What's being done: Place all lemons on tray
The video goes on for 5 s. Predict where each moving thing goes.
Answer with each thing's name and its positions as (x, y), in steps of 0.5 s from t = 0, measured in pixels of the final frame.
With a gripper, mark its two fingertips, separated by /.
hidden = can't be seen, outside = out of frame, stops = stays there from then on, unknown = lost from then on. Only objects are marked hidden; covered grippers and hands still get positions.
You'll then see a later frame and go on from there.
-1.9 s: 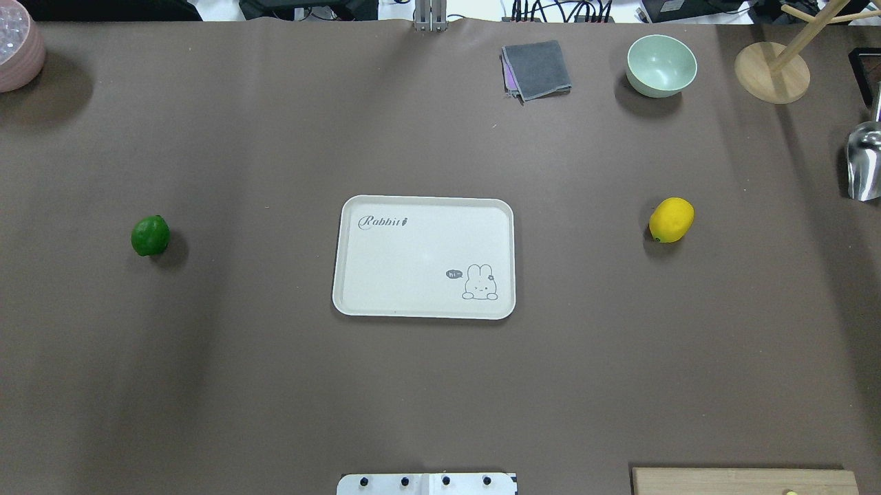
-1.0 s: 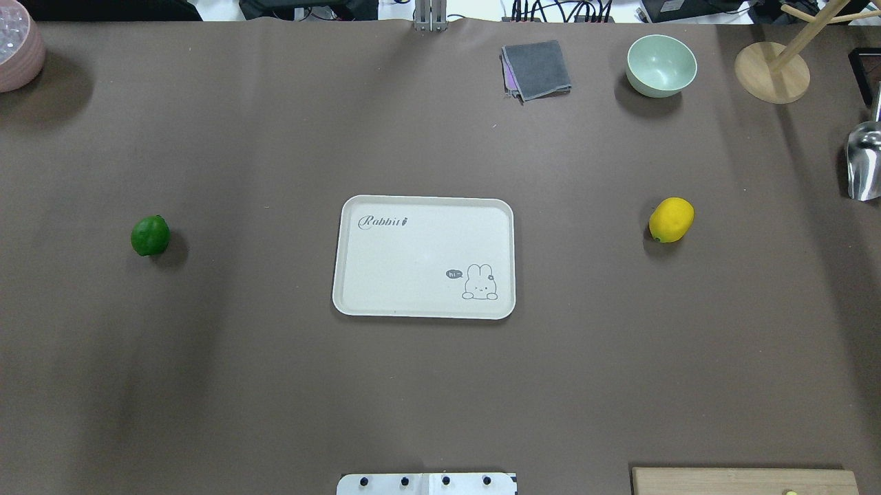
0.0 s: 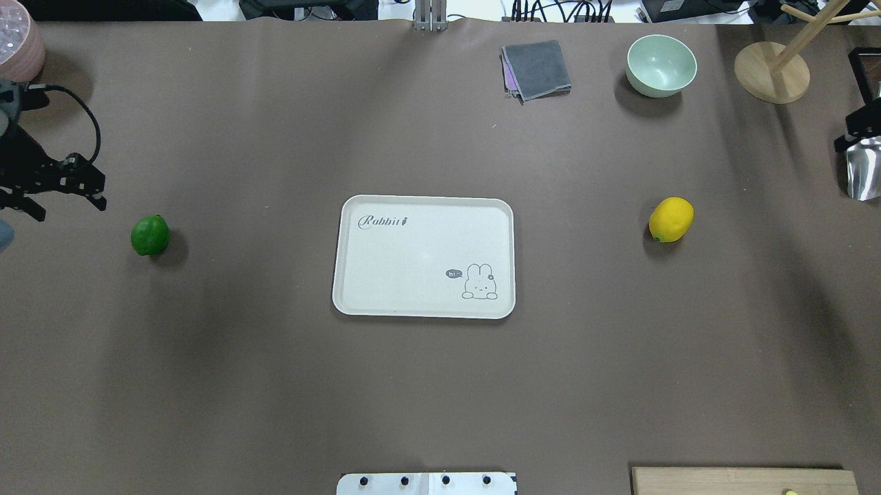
green lime: (150, 235) (150, 235) (150, 235) (150, 235) (127, 217) (80, 176) (96, 144) (126, 115) (173, 101) (226, 106) (271, 129)
yellow lemon: (670, 220) (670, 220) (670, 220) (670, 220) (670, 220) (670, 220) (670, 220) (668, 216) (652, 201) (612, 173) (574, 180)
robot's left gripper: (54, 213)/(110, 205) (101, 220)/(153, 214) (125, 232)/(174, 230) (138, 239)/(169, 238) (121, 222)/(148, 220) (62, 179)/(94, 176) (74, 147)/(107, 144) (111, 115)/(145, 115) (173, 95)/(207, 95) (232, 113)/(266, 112) (273, 145)/(306, 144)
robot's right gripper: (834, 147)/outside (737, 141)/(791, 153) (691, 158)/(743, 175) (673, 175)/(723, 191) (664, 190)/(714, 205) (662, 200)/(711, 214) (652, 212)/(701, 225) (651, 222)/(690, 231) (633, 197)/(670, 206) (573, 168)/(609, 171) (508, 188)/(541, 184)

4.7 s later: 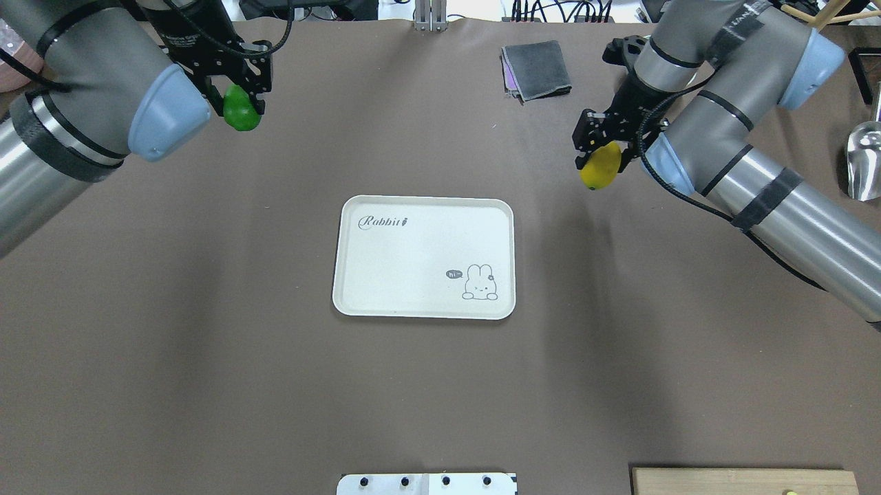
green lime: (242, 107) (283, 138) (325, 170) (358, 196) (369, 211) (380, 223) (387, 231) stops
yellow lemon: (600, 165) (562, 187) (524, 209) (495, 226) stops
robot's left gripper: (246, 124)/(279, 123) (287, 155)/(320, 154) (329, 183)/(360, 182) (350, 207)/(379, 207) (358, 218)/(388, 217) (369, 228)/(397, 226) (358, 224)/(410, 218) (223, 172)/(278, 173) (24, 148)/(82, 154) outside outside
robot's right gripper: (549, 172)/(583, 172) (497, 197)/(530, 192) (478, 225)/(511, 220) (478, 235)/(511, 231) (480, 231)/(518, 227) (485, 215)/(528, 212) (527, 172)/(569, 175) (620, 127)/(659, 134) (682, 155)/(717, 157) (747, 189)/(786, 184) (836, 178)/outside

